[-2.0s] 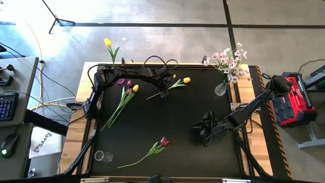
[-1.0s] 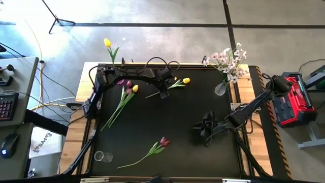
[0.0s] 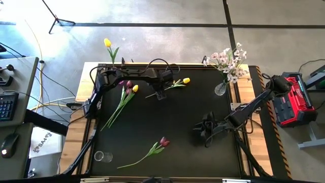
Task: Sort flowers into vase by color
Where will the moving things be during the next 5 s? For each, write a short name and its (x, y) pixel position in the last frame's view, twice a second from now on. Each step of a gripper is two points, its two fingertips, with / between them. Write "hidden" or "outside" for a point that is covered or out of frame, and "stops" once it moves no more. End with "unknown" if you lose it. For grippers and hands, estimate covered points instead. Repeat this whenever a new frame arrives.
yellow tulip: (171, 87) (171, 87) (171, 87) (171, 87) (171, 88) (167, 101) (177, 100) (187, 99) (188, 111) (189, 115) (188, 115)
left gripper: (162, 93)/(159, 86) (162, 93)/(159, 86) (160, 94)/(157, 88) (158, 93)/(157, 91) (157, 95)/(156, 93) (153, 106)/(152, 104) (163, 107)/(162, 105) (173, 108)/(172, 106) (175, 117)/(174, 115) stops
right gripper: (195, 125)/(193, 129) (196, 127)/(193, 131) (196, 127)/(193, 131) (196, 128)/(194, 133) (196, 128)/(194, 133) (196, 128)/(194, 133) (195, 121)/(193, 126) (194, 115)/(192, 119) (186, 115)/(183, 120) (183, 115)/(179, 120) (182, 116)/(179, 119)

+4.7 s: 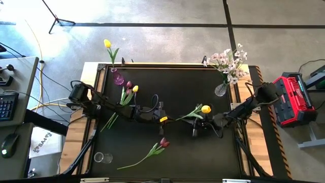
yellow tulip: (189, 115) (187, 115) (186, 115) (185, 116) (185, 117) (185, 118) (184, 115) (183, 107) (157, 89) (131, 71) (113, 57)
left gripper: (176, 121)/(176, 118) (175, 117)/(174, 115) (174, 114)/(173, 112) (180, 118)/(180, 113) (185, 120)/(185, 113) (186, 120)/(186, 113) (184, 117)/(184, 112) (181, 110)/(181, 108) (157, 93)/(156, 92) (132, 77)/(131, 76) (117, 66)/(116, 64)

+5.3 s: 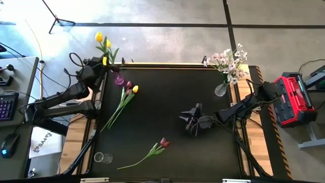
yellow tulip: (106, 50) (105, 50) (109, 55) (111, 59) stops
yellow tulip: (124, 105) (124, 105) (124, 105) (124, 105) (124, 105) (124, 105) (124, 104) (124, 104) (124, 105) (131, 109) (132, 110)
dark red tulip: (118, 108) (118, 108) (118, 108) (118, 108) (118, 108) (118, 108) (118, 107) (118, 107) (119, 107) (125, 113) (126, 114)
left gripper: (112, 61)/(110, 59) (110, 60)/(109, 59) (113, 64)/(111, 63) (116, 69)/(109, 65) (118, 79)/(109, 72) (125, 100)/(119, 92) (127, 104)/(123, 98) (127, 103)/(123, 98) (128, 104)/(126, 100) (133, 106)/(131, 103) (135, 107)/(132, 104)

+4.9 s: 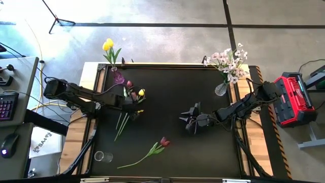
yellow tulip: (133, 110) (132, 110) (138, 109) (137, 81) (121, 57) (108, 50) (106, 51) (112, 56) (114, 60) stops
left gripper: (135, 107)/(132, 104) (135, 108)/(133, 105) (138, 109)/(137, 106) (136, 85)/(134, 84) (122, 61)/(120, 59) (110, 53)/(108, 52) (108, 54)/(106, 53) (113, 60)/(110, 59) (118, 67)/(110, 65) (124, 90)/(116, 84) (129, 113)/(126, 104)

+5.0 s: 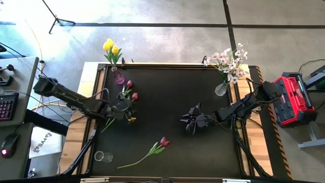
dark red tulip: (121, 111) (121, 111) (121, 111) (121, 111) (121, 111) (121, 111) (119, 111) (118, 110) (121, 111) (131, 107) (123, 115)
left gripper: (129, 113)/(126, 104) (129, 114)/(125, 105) (129, 114)/(125, 106) (130, 112)/(125, 104) (130, 110)/(125, 103) (129, 109)/(125, 103) (126, 106)/(123, 102) (125, 104)/(123, 102) (128, 106)/(127, 104) (131, 108)/(130, 106) (123, 118)/(122, 115)

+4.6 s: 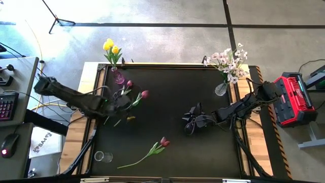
dark red tulip: (133, 106) (121, 117) (109, 127) (95, 133) (93, 140) (92, 145) (98, 147) (102, 148) stops
left gripper: (132, 108)/(131, 106) (121, 120)/(120, 118) (110, 132)/(109, 129) (97, 137)/(97, 134) (95, 145)/(95, 142) (92, 149)/(92, 146) (90, 151)/(92, 144) (92, 149)/(93, 139) (102, 128)/(103, 119) (115, 120)/(115, 111) (122, 115)/(122, 107)

